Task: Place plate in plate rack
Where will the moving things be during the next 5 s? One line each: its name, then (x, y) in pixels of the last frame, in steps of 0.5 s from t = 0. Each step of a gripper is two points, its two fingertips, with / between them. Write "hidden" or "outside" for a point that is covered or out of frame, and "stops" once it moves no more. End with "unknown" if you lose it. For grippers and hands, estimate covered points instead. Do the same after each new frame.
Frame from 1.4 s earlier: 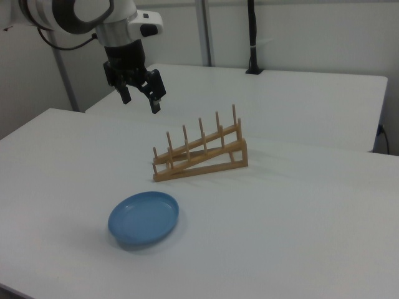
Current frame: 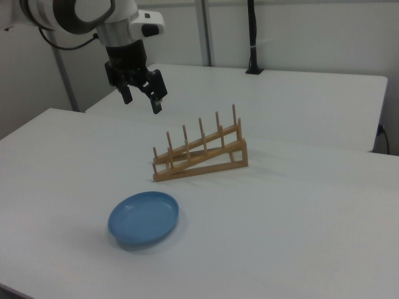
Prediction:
blue plate: (143, 218) (143, 218) (143, 218) (143, 218) (143, 218) (143, 218) (143, 215) (143, 211) (144, 204) (148, 181) (138, 141)
gripper: (158, 112)/(131, 103) (159, 112)/(131, 105) (171, 120)/(136, 120) (187, 147)/(155, 147) (188, 187)/(159, 184) (187, 206)/(160, 202) (179, 215)/(167, 212) (177, 215)/(171, 214) (177, 211)/(175, 210) (177, 177)/(176, 177) (165, 130)/(163, 130)

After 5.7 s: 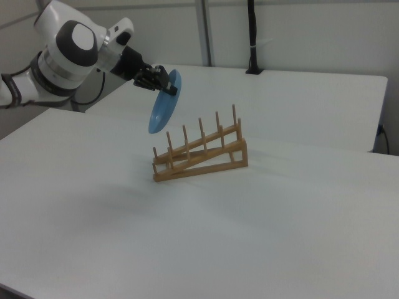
blue plate: (165, 102) (162, 106) (160, 110) (159, 117) (159, 125) (161, 130) (163, 135) (164, 140) (166, 145) stops
gripper: (176, 91)/(175, 92) (168, 88)/(167, 88) (164, 98)/(163, 98) (160, 111)/(159, 111) (160, 113)/(159, 113) (161, 118)/(161, 119) (163, 122)/(163, 123) (166, 128)/(165, 129) (168, 126)/(164, 131) (163, 111)/(155, 116) (139, 105)/(132, 99)

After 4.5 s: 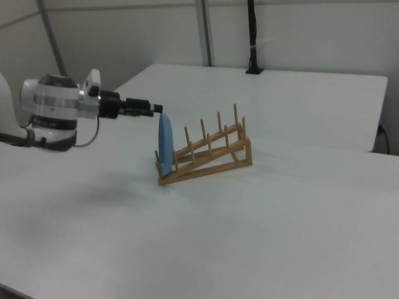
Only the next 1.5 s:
gripper: (162, 110)/(154, 114) (137, 105)/(130, 99) (123, 109)/(112, 96) (146, 114)/(123, 104)

